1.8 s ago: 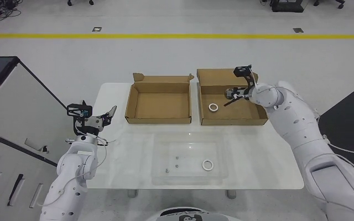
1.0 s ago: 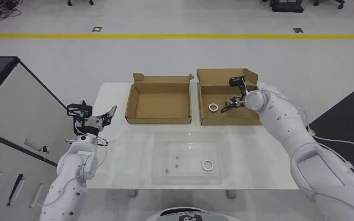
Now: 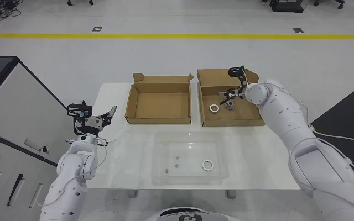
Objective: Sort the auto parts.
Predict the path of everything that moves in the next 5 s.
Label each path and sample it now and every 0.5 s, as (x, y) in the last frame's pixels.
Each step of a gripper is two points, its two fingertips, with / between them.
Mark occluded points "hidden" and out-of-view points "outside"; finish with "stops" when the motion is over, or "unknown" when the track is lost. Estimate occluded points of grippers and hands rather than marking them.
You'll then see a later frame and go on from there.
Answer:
right gripper: (220, 94)/(226, 91) (222, 110)/(229, 104) (217, 123)/(226, 118) (212, 137)/(220, 133) (209, 152)/(213, 147) (206, 164)/(208, 158) (206, 166)/(208, 161) stops

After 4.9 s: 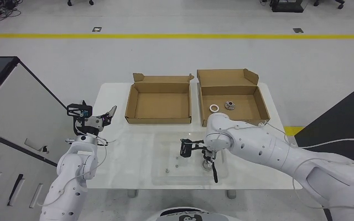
white bearing ring: (207, 165) (206, 161) (204, 154) (208, 138) (213, 125) (216, 121) (220, 117) (254, 108) (288, 99) (263, 102) (255, 101)
right gripper: (206, 168)/(207, 163) (204, 164)/(206, 159) (202, 156)/(204, 151) (206, 138)/(208, 133) (211, 125)/(213, 119) (214, 120)/(215, 114) (217, 116)/(218, 109) (242, 107)/(249, 104) (267, 99)/(280, 98) (247, 101)/(257, 100) (241, 99)/(250, 99)

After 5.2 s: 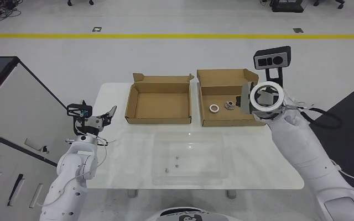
white bearing ring: (267, 97) (245, 93) (252, 95) (260, 96) (252, 93) (238, 84) (244, 79) (244, 90) (244, 99) (245, 104) (245, 106)
right gripper: (251, 96)/(261, 97) (233, 94)/(241, 93) (239, 95)/(248, 94) (244, 96)/(254, 96) (240, 93)/(248, 92) (235, 87)/(238, 83) (242, 81)/(245, 77) (241, 91)/(245, 88) (241, 100)/(244, 97) (242, 105)/(246, 102) (243, 106)/(247, 104)

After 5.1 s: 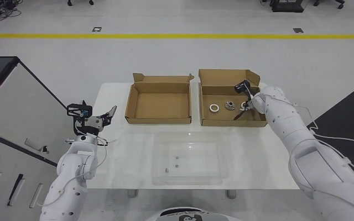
left gripper: (116, 106)/(84, 101) (116, 106)/(84, 101) (116, 106)/(84, 101) (116, 106)/(84, 101) (117, 106)/(85, 100) (126, 107)/(95, 97) (152, 118)/(128, 101) (169, 142)/(156, 117) (185, 163)/(177, 139) (184, 164)/(177, 142) (183, 165)/(176, 145)
right gripper: (243, 107)/(247, 104) (236, 97)/(243, 94) (229, 87)/(240, 85) (248, 101)/(255, 91) (263, 106)/(263, 93) stops

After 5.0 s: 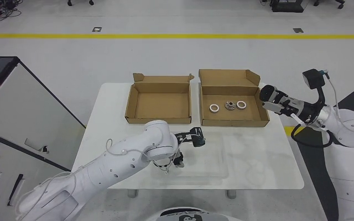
small metal nut: hidden hidden hidden hidden hidden hidden hidden hidden hidden (206, 129) (191, 115)
left gripper: (183, 165)/(176, 145) (182, 165)/(176, 148) (180, 164)/(176, 151) (178, 162)/(176, 154) (177, 160)/(177, 155) (177, 159)/(177, 155) (178, 158)/(178, 155) (187, 149)/(187, 145) (196, 140)/(196, 136) (206, 130)/(205, 127) (190, 117)/(190, 113)

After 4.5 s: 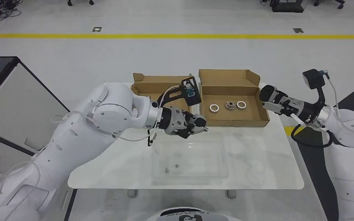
small metal nut: (206, 129) (191, 115) (176, 101) (161, 87) (157, 84) (152, 82) (147, 80) (141, 85) (142, 88) (167, 84) (196, 86)
left gripper: (206, 130)/(205, 127) (190, 117)/(190, 113) (174, 103)/(175, 99) (158, 89)/(159, 85) (154, 86)/(155, 83) (149, 84)/(151, 81) (144, 83)/(147, 80) (137, 87)/(141, 84) (138, 91)/(142, 86) (164, 85)/(164, 82) (194, 87)/(193, 84)

